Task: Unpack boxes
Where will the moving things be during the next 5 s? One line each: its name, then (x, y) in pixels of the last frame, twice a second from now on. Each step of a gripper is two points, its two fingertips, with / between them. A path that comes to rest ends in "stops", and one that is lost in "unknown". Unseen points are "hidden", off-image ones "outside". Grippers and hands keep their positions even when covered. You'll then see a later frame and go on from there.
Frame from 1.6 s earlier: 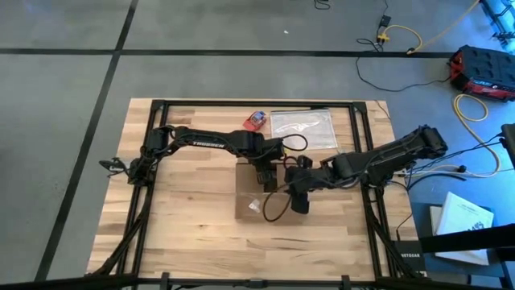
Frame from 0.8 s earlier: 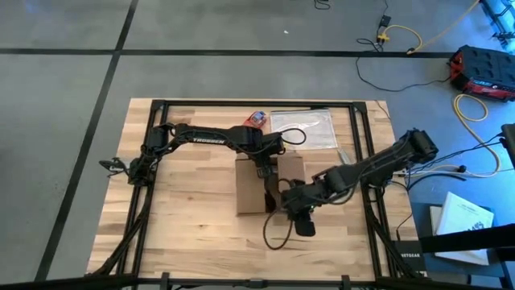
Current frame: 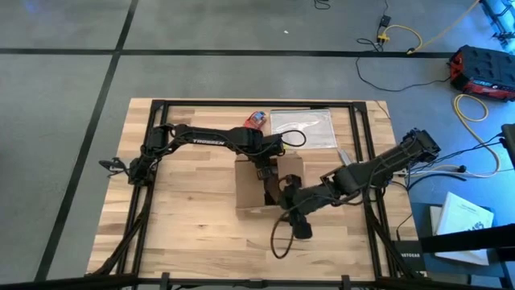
brown cardboard box: (270, 184) (270, 185) (270, 187) (271, 191) (271, 193) (271, 193) (271, 193) (270, 195) (271, 197) stops
robot's right gripper: (278, 222)/(276, 207) (276, 195)/(277, 179) (283, 209)/(280, 193) (276, 224)/(275, 209) (271, 230)/(271, 215) (272, 229)/(272, 216) (274, 230)/(274, 221) (273, 229)/(273, 226) (271, 230)/(271, 217) (268, 212)/(271, 201) (286, 206)/(284, 194)

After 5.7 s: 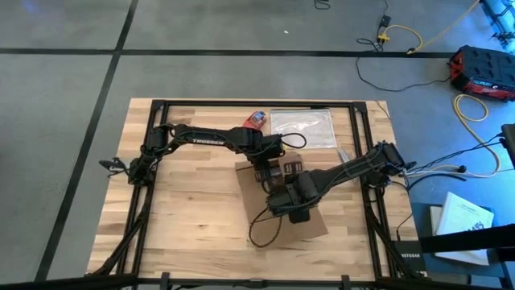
robot's left gripper: (265, 161)/(266, 164) (265, 161)/(266, 165) (265, 161)/(266, 164) (266, 161)/(266, 164) (265, 161)/(266, 164) (263, 164)/(264, 168) (263, 167)/(263, 170) (260, 170)/(260, 174) stops
robot's right gripper: (291, 196)/(290, 186) (291, 200)/(289, 191) (284, 205)/(282, 195) (298, 200)/(296, 190) (302, 188)/(300, 178) (305, 181)/(306, 171) (308, 180)/(309, 170) (311, 178)/(313, 169) (313, 174)/(318, 165) (309, 178)/(317, 164) (289, 171)/(297, 153)

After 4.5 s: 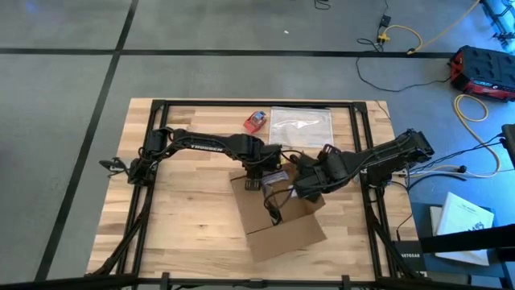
robot's right gripper: (309, 178)/(317, 164) (289, 171)/(297, 153) (280, 209)/(279, 198) (286, 214)/(285, 201) (309, 198)/(311, 186) (303, 205)/(310, 192) (302, 204)/(313, 189) (307, 200)/(312, 192) (303, 202)/(313, 188) (303, 203)/(313, 189) (306, 200)/(310, 194)

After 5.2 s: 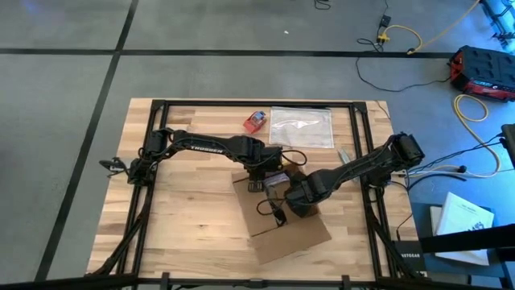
robot's left gripper: (262, 173)/(262, 176) (261, 173)/(261, 176) (261, 173)/(260, 177) (262, 174)/(261, 178) (264, 176)/(264, 180) (265, 173)/(265, 178) (270, 168)/(270, 181) (278, 188)/(277, 198) (274, 190)/(274, 200) (264, 191)/(265, 201) (264, 188)/(265, 198)
robot's right gripper: (308, 198)/(310, 195) (309, 197)/(309, 197) (306, 201)/(310, 195) (299, 199)/(309, 188) (281, 198)/(286, 186) (282, 204)/(285, 194) (289, 197)/(292, 187) (292, 203)/(292, 193) (299, 212)/(298, 202) stops

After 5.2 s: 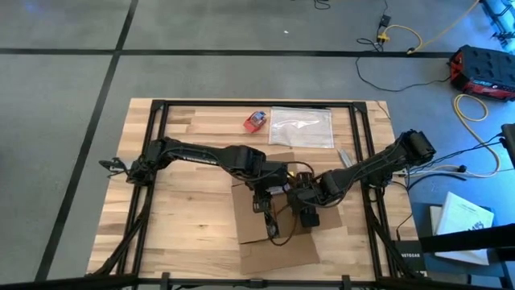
brown cardboard box: (277, 209) (276, 210) (275, 211) (276, 215) (278, 220) (288, 216) (306, 211) (314, 213) (320, 215) (318, 212) (316, 209)
robot's left gripper: (266, 186)/(267, 196) (266, 191)/(267, 201) (252, 189)/(253, 199) (243, 210)/(245, 220) (235, 221)/(236, 232) (240, 202)/(237, 212) (263, 195)/(260, 205) (255, 194)/(256, 204) (265, 195)/(266, 205) (271, 196)/(274, 206) (274, 197)/(278, 207)
robot's right gripper: (298, 208)/(297, 198) (298, 208)/(297, 199) (295, 209)/(294, 199) (297, 208)/(296, 199) (299, 207)/(298, 198) (299, 206)/(298, 197) (298, 210)/(297, 201) (295, 215)/(293, 205) (288, 216)/(285, 207) (283, 212)/(282, 203) (281, 212)/(280, 203)

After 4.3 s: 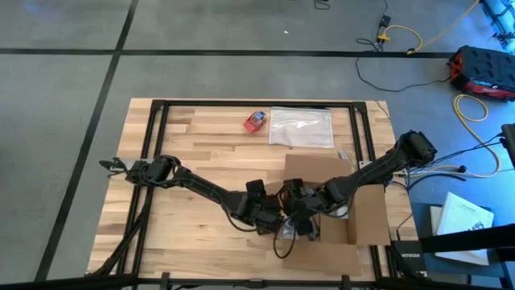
brown cardboard box: (319, 213) (317, 210) (315, 207) (314, 205) (312, 205) (298, 204) (273, 204) (246, 204) stops
robot's left gripper: (269, 195)/(271, 205) (274, 197)/(277, 207) (271, 195)/(275, 205) (252, 178)/(254, 188) (237, 161)/(241, 172) (208, 148)/(209, 163) (180, 175)/(170, 187) (176, 166)/(168, 176) (200, 179)/(196, 190) (228, 182)/(227, 192) (233, 170)/(233, 179)
robot's right gripper: (284, 213)/(283, 203) (281, 213)/(280, 203) (280, 212)/(280, 202) (283, 208)/(283, 199) (274, 206)/(274, 196) (263, 196)/(264, 188) (237, 202)/(239, 193) (190, 191)/(192, 182) (227, 168)/(231, 159) (261, 156)/(265, 146) (268, 146)/(273, 136)

